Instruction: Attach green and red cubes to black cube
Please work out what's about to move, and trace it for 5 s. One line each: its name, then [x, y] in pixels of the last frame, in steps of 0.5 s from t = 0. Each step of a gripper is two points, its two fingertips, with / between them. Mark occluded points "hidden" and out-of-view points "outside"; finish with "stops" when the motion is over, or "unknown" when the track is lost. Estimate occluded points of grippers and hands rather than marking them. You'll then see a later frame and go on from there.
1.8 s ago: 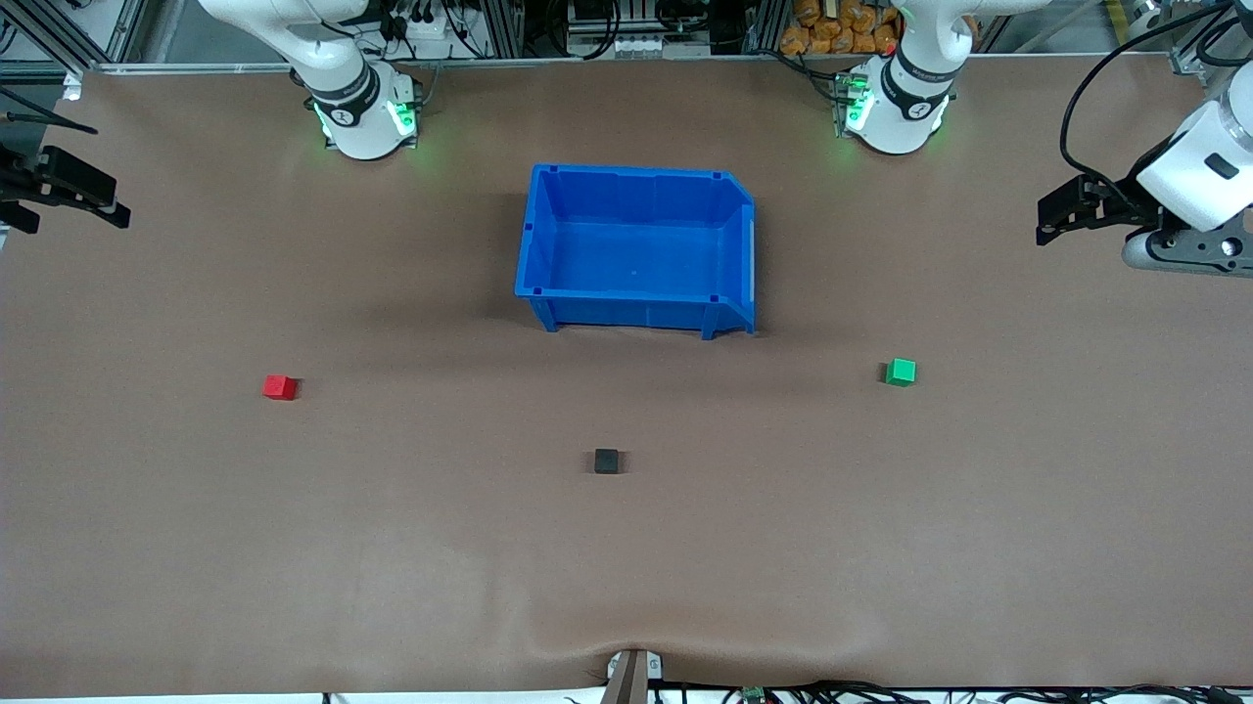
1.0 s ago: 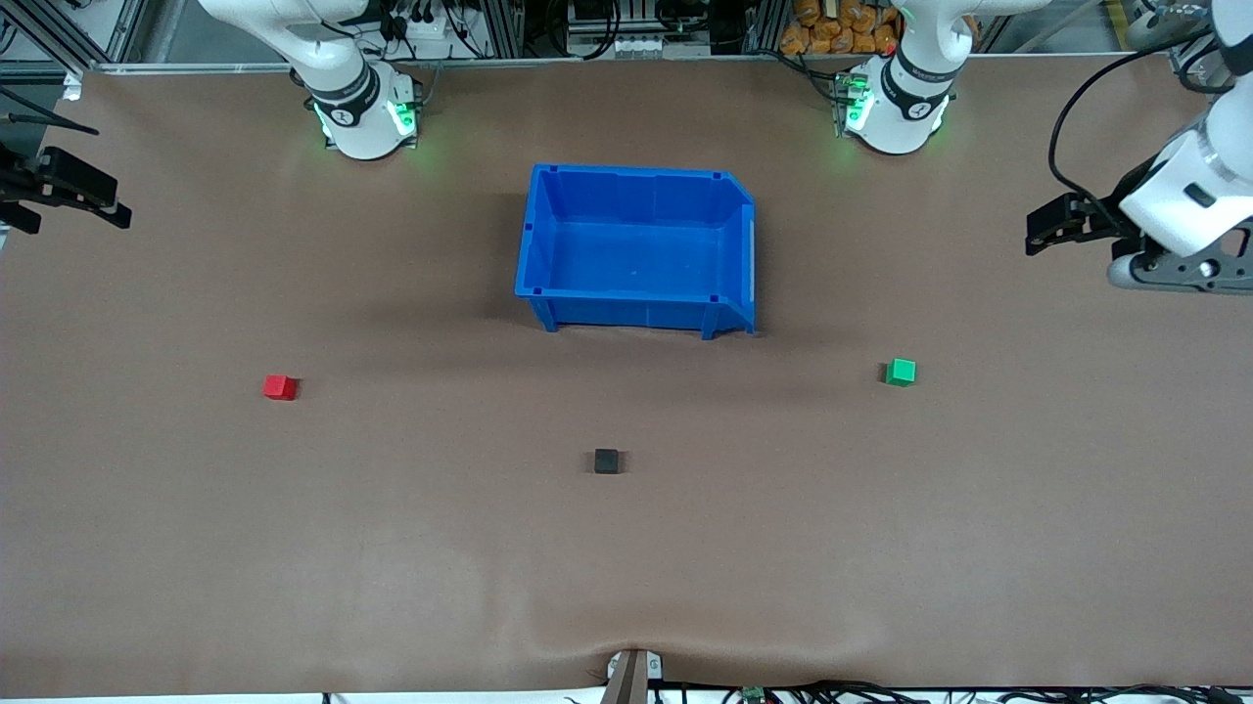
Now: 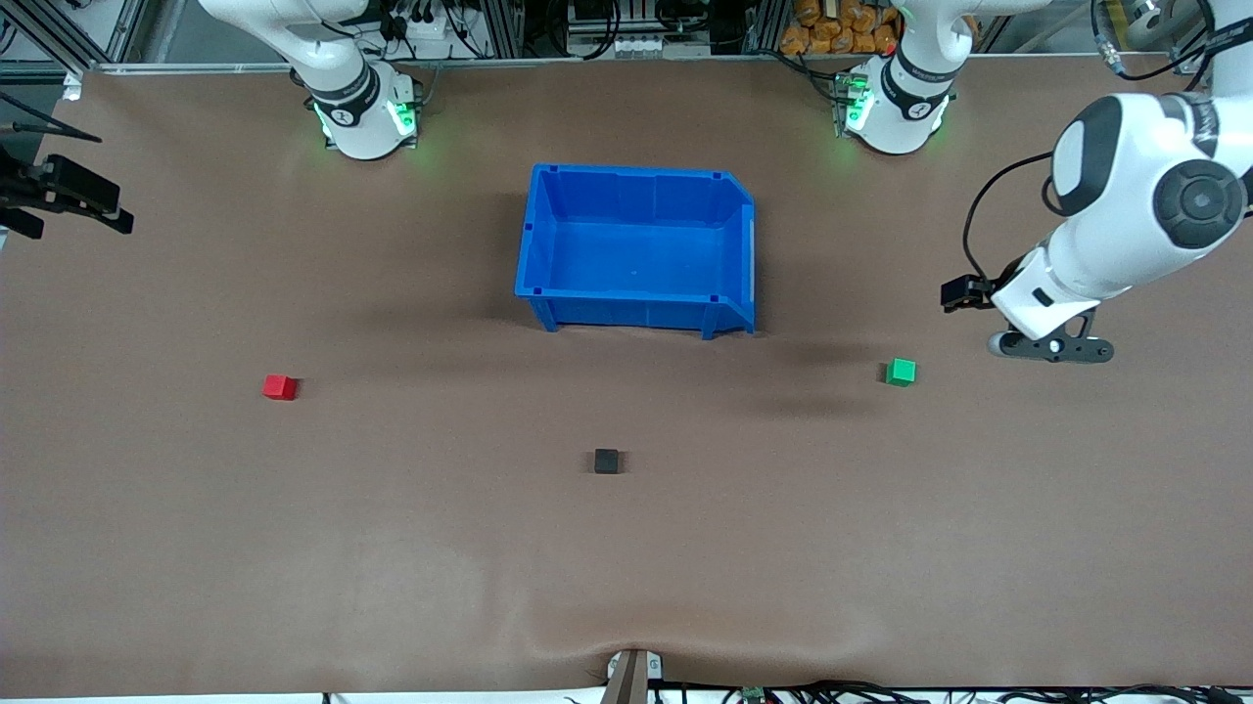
red cube: [280, 387] [280, 387] [280, 387] [280, 387] [280, 387] [286, 388] [377, 405] [465, 427] [551, 448] [571, 453] [578, 458]
green cube: [901, 372] [901, 372] [901, 372] [901, 372] [901, 372] [901, 372] [897, 374] [855, 392] [811, 409] [745, 423] [699, 445]
robot's left gripper: [951, 311]/[1015, 315] [915, 329]/[971, 333] [890, 354]/[942, 358] [876, 370]/[926, 374] [874, 378]/[924, 384] [881, 380]/[915, 384] [889, 384]/[910, 385] [877, 407]/[896, 398] [814, 420]/[824, 401] [743, 432]/[744, 410] [706, 458]/[703, 436]
robot's right gripper: [40, 234]/[123, 228] [54, 279]/[132, 276] [123, 362]/[187, 364] [211, 406]/[263, 409] [247, 396]/[284, 398] [282, 395]/[301, 398] [375, 403]/[389, 418] [504, 438]/[508, 461] [551, 441]/[552, 463] [575, 446]/[575, 468] [579, 454]/[577, 476]

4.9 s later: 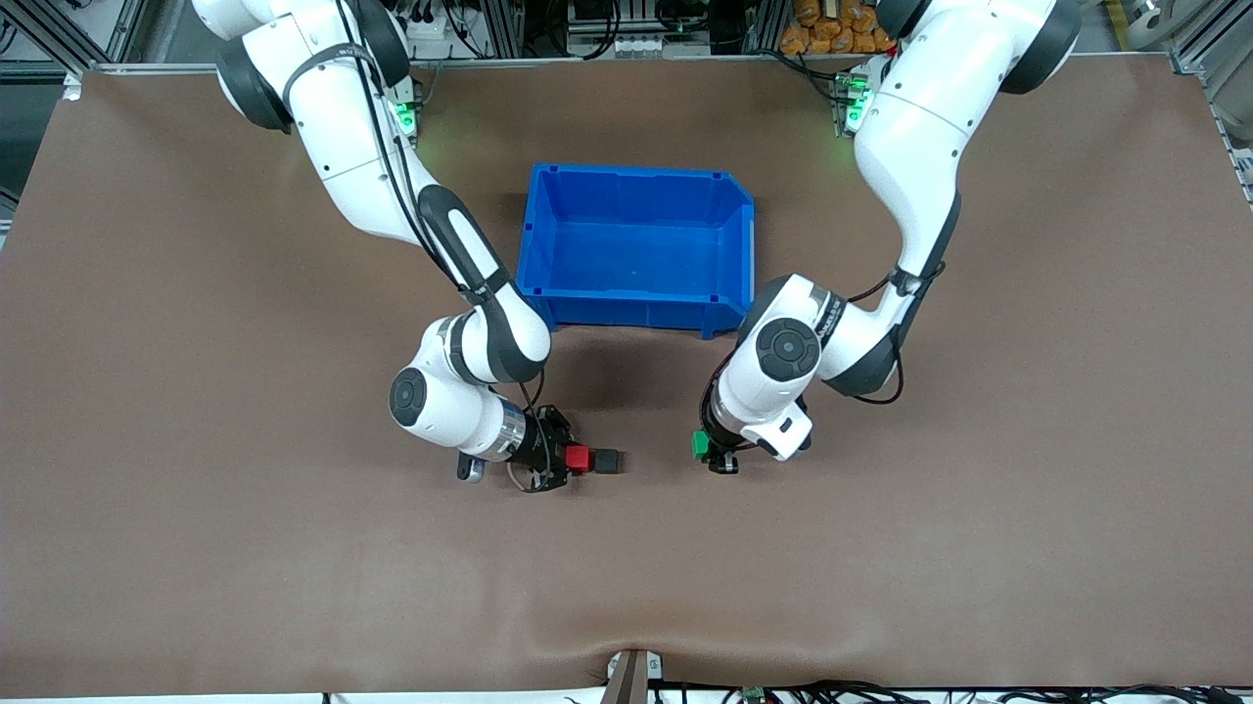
green cube: [705, 444] [674, 449] [644, 454] [634, 458] stops
robot's left gripper: [710, 454]/[707, 432] [679, 469]/[674, 447] [650, 465]/[647, 444] [640, 471]/[637, 450] [635, 472]/[633, 452] [631, 485]/[634, 439] [647, 476]/[662, 426] [723, 457]/[762, 412] [832, 410]/[894, 385] [980, 369]/[1054, 354] [1021, 287]/[1100, 276]
robot's right gripper: [579, 452]/[578, 474] [580, 451]/[577, 489] [553, 456]/[551, 507] [462, 448]/[476, 500] [321, 430]/[355, 477] [167, 380]/[223, 411] [39, 319]/[112, 335] [11, 255]/[89, 264] [28, 249]/[100, 255] [33, 230]/[120, 232] [28, 231]/[111, 232]

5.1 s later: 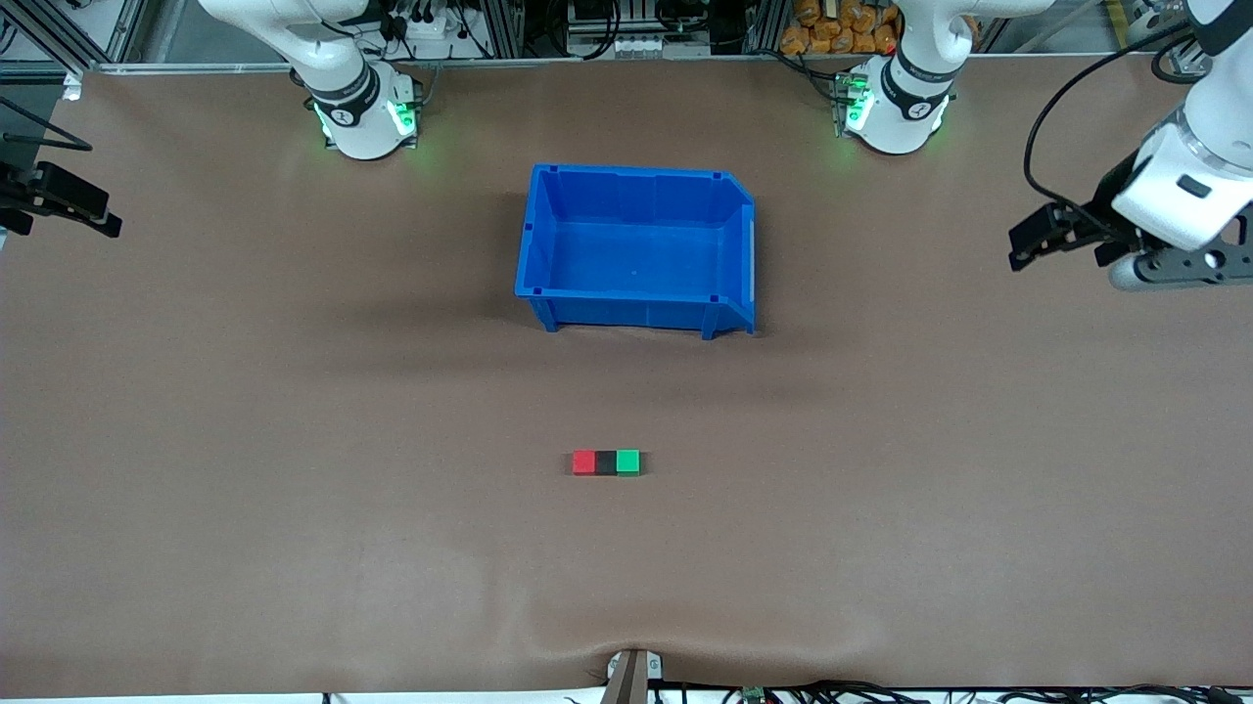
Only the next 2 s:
robot's left gripper: [1020, 271]/[1100, 264] [1042, 245]/[1125, 245] [1049, 236]/[1133, 236] [1045, 235]/[1127, 235] [1040, 241]/[1121, 242]

